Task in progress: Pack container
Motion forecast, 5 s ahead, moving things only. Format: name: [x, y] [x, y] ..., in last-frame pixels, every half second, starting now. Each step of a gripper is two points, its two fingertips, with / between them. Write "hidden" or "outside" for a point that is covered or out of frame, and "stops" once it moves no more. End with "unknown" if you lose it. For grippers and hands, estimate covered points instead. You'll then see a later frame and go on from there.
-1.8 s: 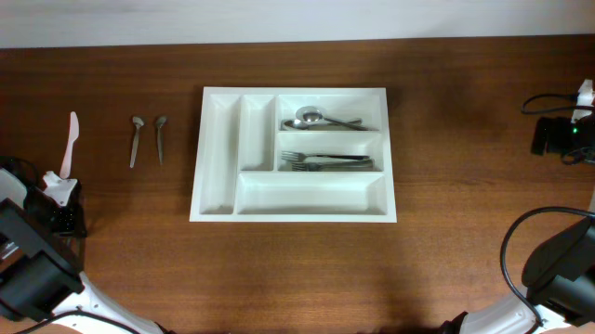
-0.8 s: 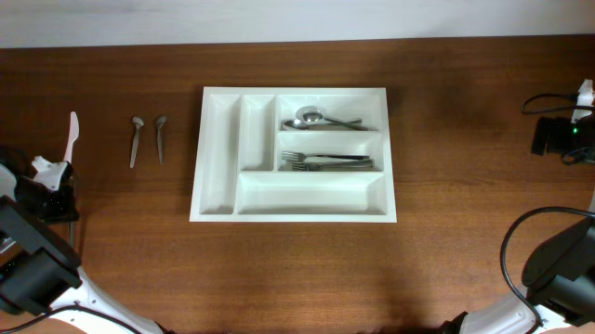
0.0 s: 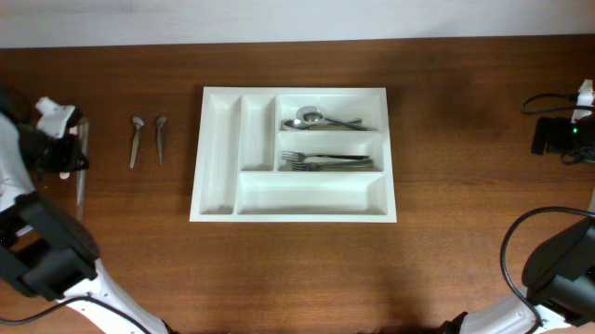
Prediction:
metal tongs: [82, 170] [141, 148] [221, 153] [277, 164] [311, 177] [314, 184] [316, 195] stops
robot's left gripper: [84, 166]/[89, 166] [147, 139]/[151, 141] [234, 142]/[236, 145] [297, 168]/[299, 173] [317, 178]/[318, 183] [322, 176]/[323, 182] [319, 192]/[320, 198] [328, 198]/[329, 203] [327, 195]/[329, 206] [325, 192]/[328, 206] [336, 150]/[343, 172]

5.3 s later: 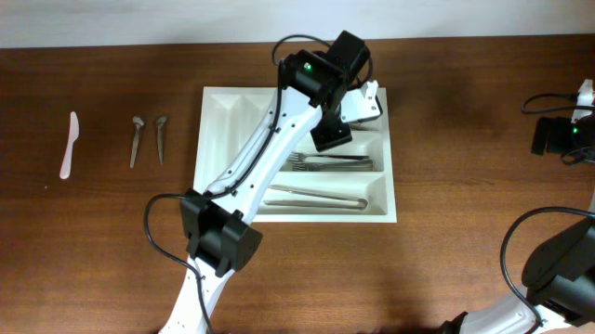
robot's left gripper: [324, 117]/[334, 145] [304, 103]/[319, 140] [268, 72]/[295, 113] [204, 56]/[244, 91] [113, 63]/[166, 80] [50, 87]/[107, 88] [19, 128]/[73, 128] [12, 120]/[64, 124] [53, 148]/[95, 147] [52, 152]/[94, 147] [50, 153]/[90, 147]

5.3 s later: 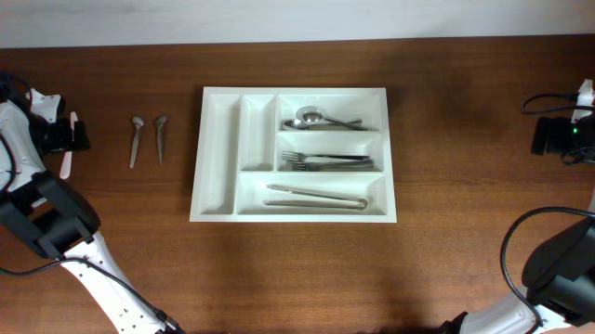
robot's left gripper: [49, 152]/[90, 146] [46, 154]/[87, 149] [49, 158]/[90, 153] [50, 162]/[91, 157] [50, 159]/[91, 155] [55, 154]/[94, 149] [54, 150]/[94, 146] [60, 150]/[88, 147] [68, 150]/[82, 149] [72, 152]/[78, 151] [73, 153]/[77, 153]

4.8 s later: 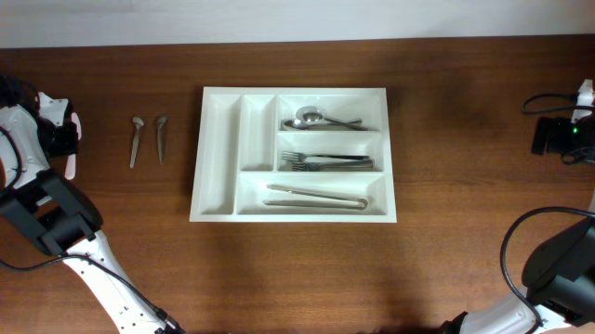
pale pink plastic knife: [73, 146] [78, 132] [91, 115] [116, 92] [190, 88] [223, 91] [250, 93] [255, 100] [256, 112] [253, 125] [256, 137]
robot's left gripper: [73, 152]/[77, 151] [79, 151]/[83, 151] [81, 116]/[85, 116] [119, 98]/[123, 98] [189, 94]/[193, 94] [239, 97]/[243, 97] [250, 98]/[254, 98] [249, 99]/[253, 99] [264, 120]/[268, 120] [252, 130]/[257, 130] [252, 132]/[258, 132]

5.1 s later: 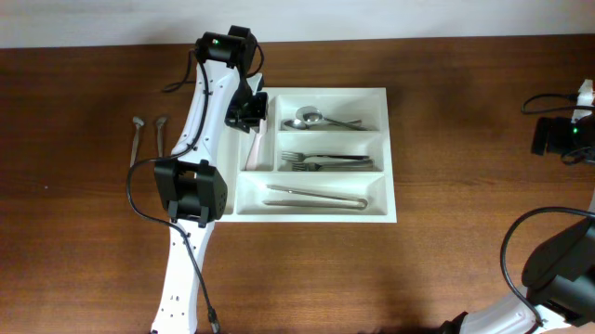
robot's left gripper: [251, 130]/[260, 130] [231, 112]/[247, 111] [190, 71]/[232, 78] [119, 83]/[164, 82] [110, 79]/[156, 76] [63, 65]/[123, 62] [88, 112]/[141, 109] [104, 124]/[151, 121] [121, 115]/[164, 115] [144, 123]/[184, 124] [147, 129]/[186, 130]

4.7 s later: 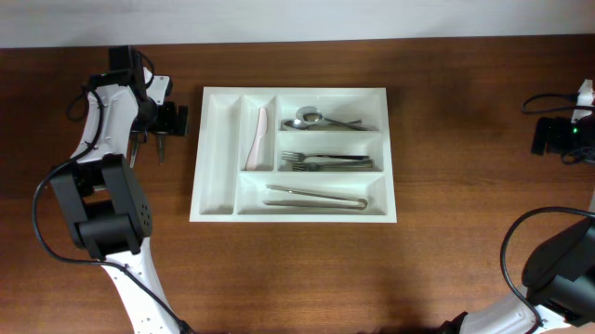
robot's left gripper: [147, 129]/[186, 130] [145, 130]/[185, 130] [149, 139]/[187, 138] [147, 137]/[184, 136] [147, 137]/[184, 136] [147, 138]/[184, 137] [146, 140]/[183, 138] [147, 142]/[184, 140] [151, 138]/[179, 136] [156, 136]/[174, 135] [159, 135]/[170, 134]

